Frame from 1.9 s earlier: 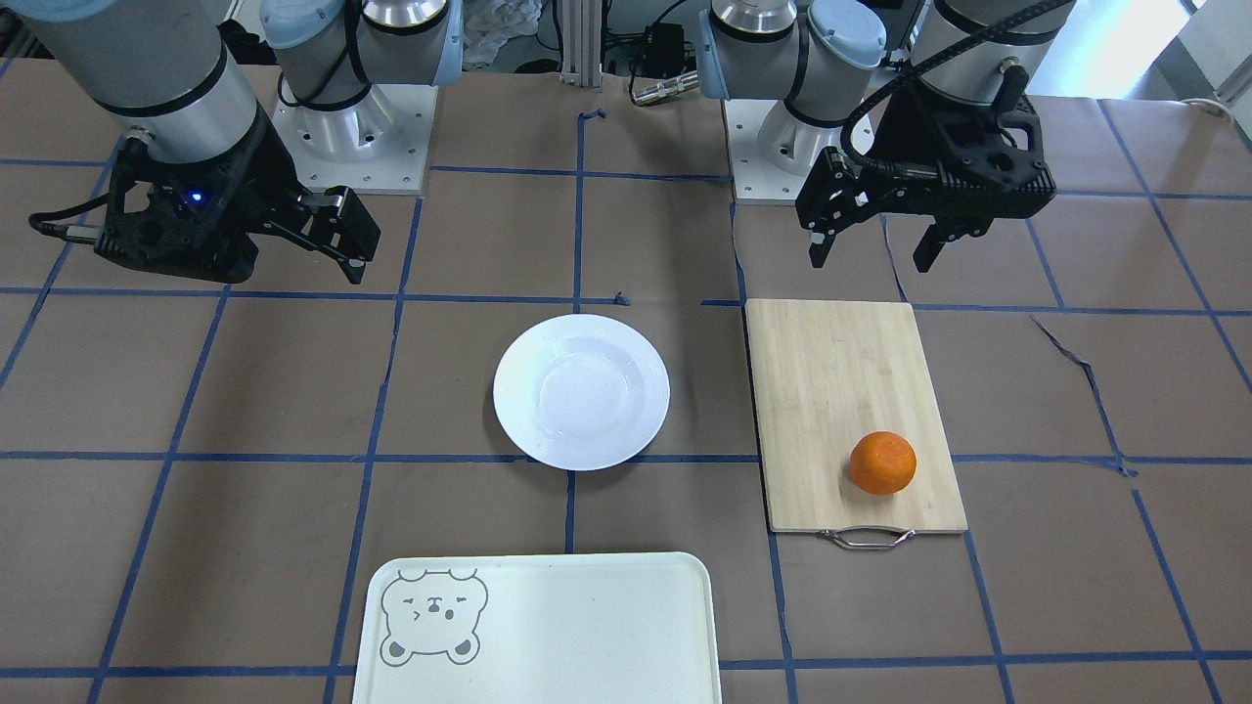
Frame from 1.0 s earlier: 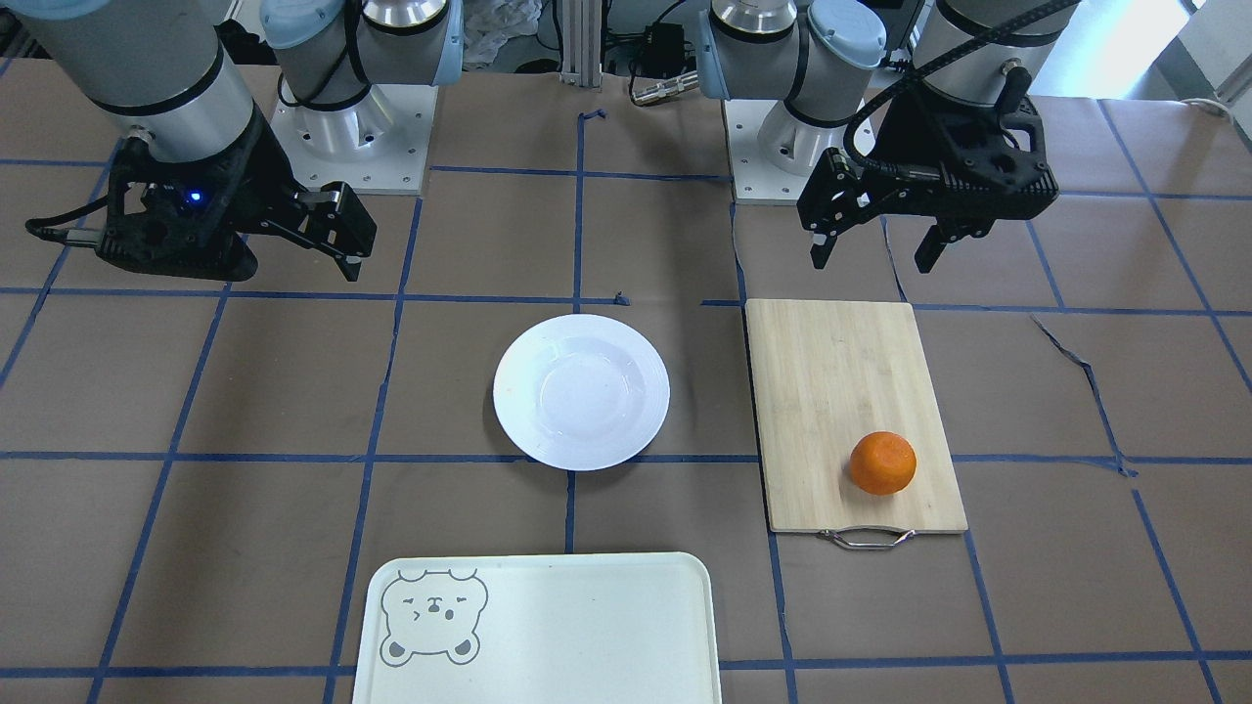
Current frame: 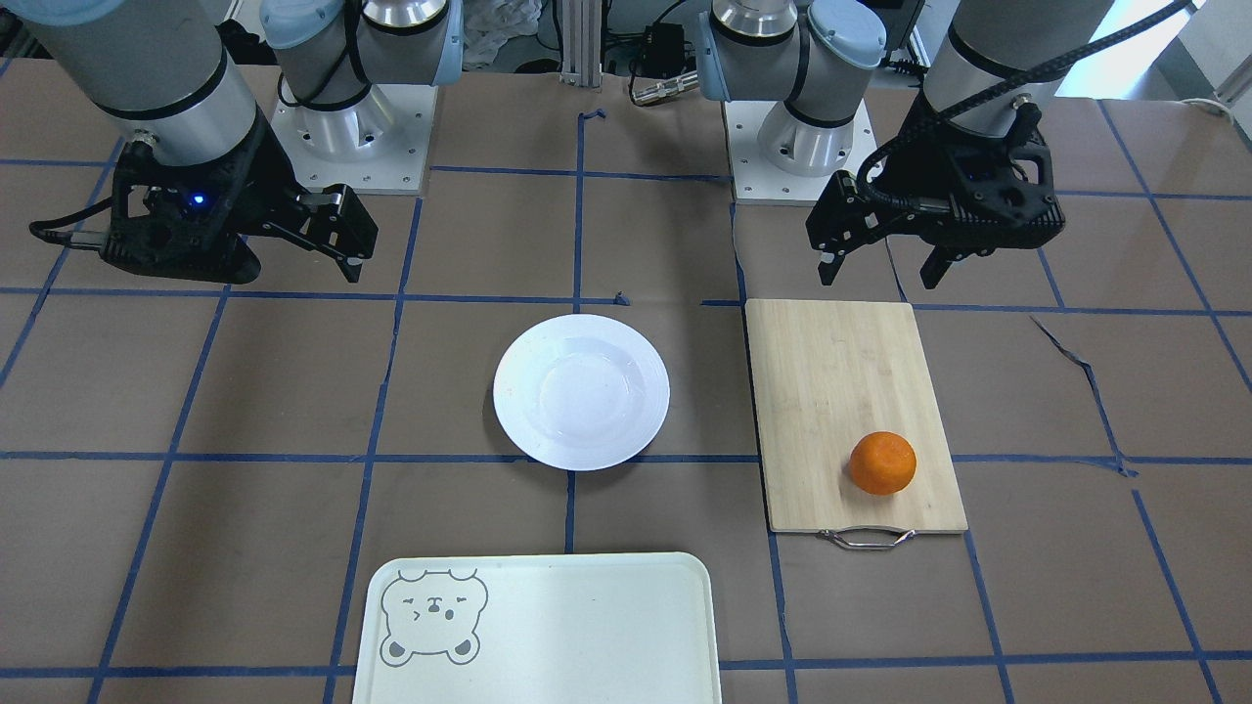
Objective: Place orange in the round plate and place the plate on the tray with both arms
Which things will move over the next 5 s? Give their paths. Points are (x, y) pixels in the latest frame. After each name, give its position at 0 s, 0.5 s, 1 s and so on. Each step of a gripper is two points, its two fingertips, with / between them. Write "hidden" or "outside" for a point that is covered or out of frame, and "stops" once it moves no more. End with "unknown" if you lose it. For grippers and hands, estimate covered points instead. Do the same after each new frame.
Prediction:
orange: (882, 463) (882, 463) (881, 466) (880, 469) (837, 446) (744, 417) (655, 397) (613, 393) (593, 391) stops
robot's left gripper: (926, 292)/(833, 293) (937, 402)/(857, 407) (936, 443)/(863, 448) (919, 455)/(856, 456) (863, 429)/(810, 425) (709, 381)/(657, 384) (624, 372)/(575, 381) (645, 373)/(577, 382) (713, 317)/(631, 320) (742, 244)/(648, 238) (823, 249)/(722, 238)
robot's right gripper: (354, 275)/(253, 266) (352, 277)/(252, 268) (352, 277)/(252, 269) (353, 277)/(253, 268) (353, 277)/(253, 269) (349, 278)/(249, 269) (333, 281)/(232, 270) (329, 285)/(228, 273) (323, 309)/(225, 296) (355, 336)/(266, 330) (413, 385)/(339, 388)

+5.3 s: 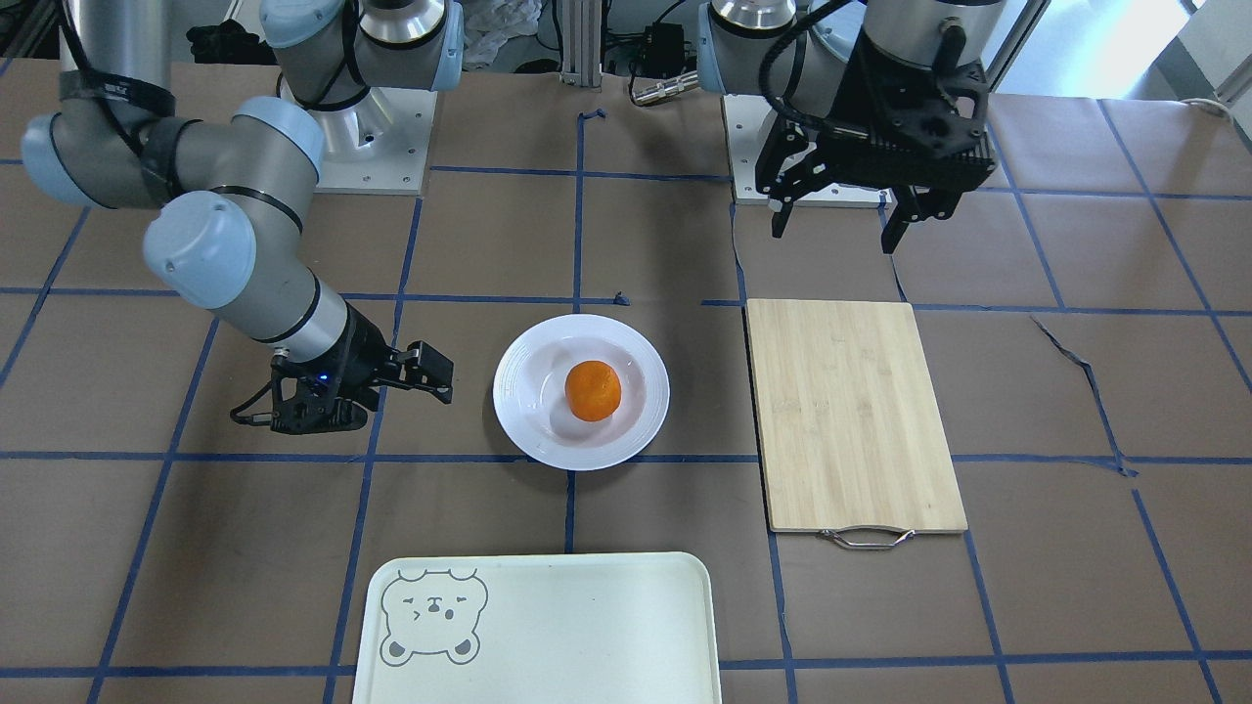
orange: (593, 391) (593, 391) (594, 391) (597, 391) (600, 391) (594, 417) (586, 448) (579, 495) (574, 573) (568, 651) (573, 659)
white round plate: (581, 391) (581, 391) (582, 391) (583, 392) (585, 393) (578, 418) (569, 448) (561, 493) (555, 565) (549, 636) (554, 647)
robot's left gripper: (885, 242)/(784, 232) (911, 230)/(813, 227) (935, 226)/(836, 234) (929, 235)/(830, 242) (930, 243)/(831, 250) stops
robot's right gripper: (446, 396)/(380, 403) (495, 406)/(438, 417) (531, 396)/(478, 412) (546, 402)/(499, 418) (544, 408)/(515, 418) (530, 418)/(525, 420) (526, 447)/(521, 449) (498, 511)/(493, 513) (482, 636)/(477, 637) (485, 665)/(481, 666) (497, 664)/(463, 668)

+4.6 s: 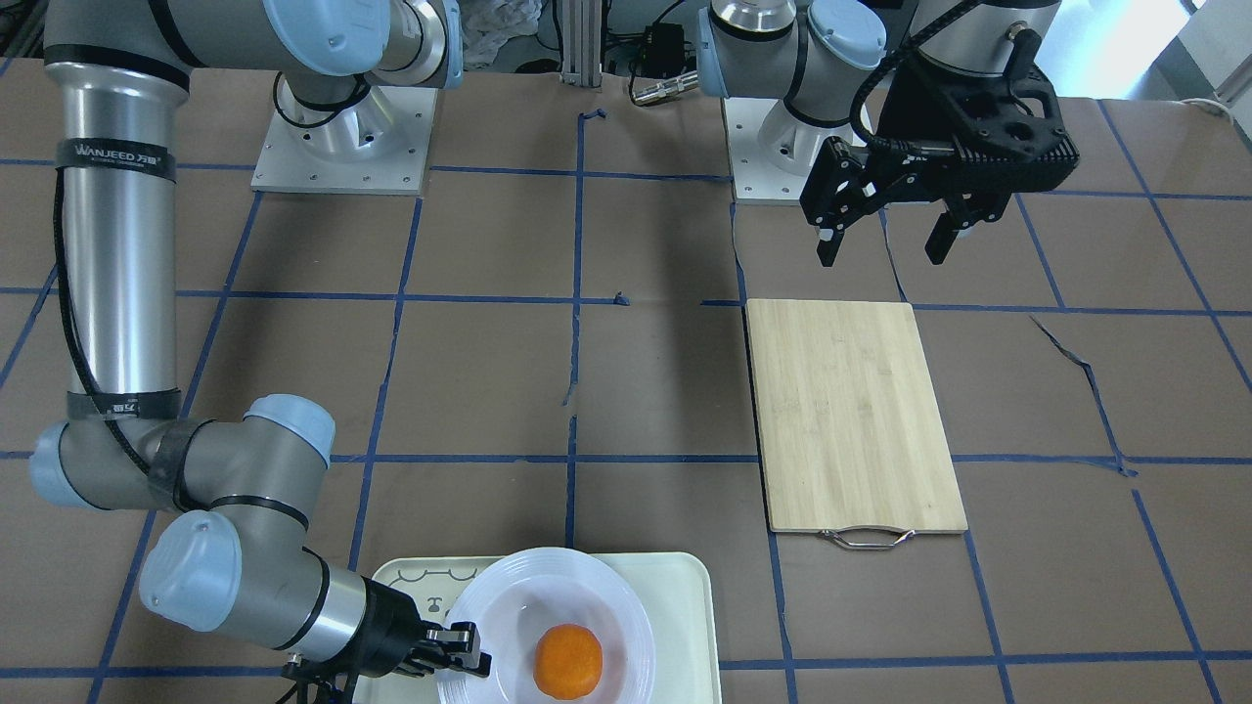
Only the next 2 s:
robot's right gripper: (486, 665)/(481, 666) (497, 665)/(459, 669) (441, 621)/(365, 624) (372, 437)/(280, 433) (345, 291)/(246, 282)

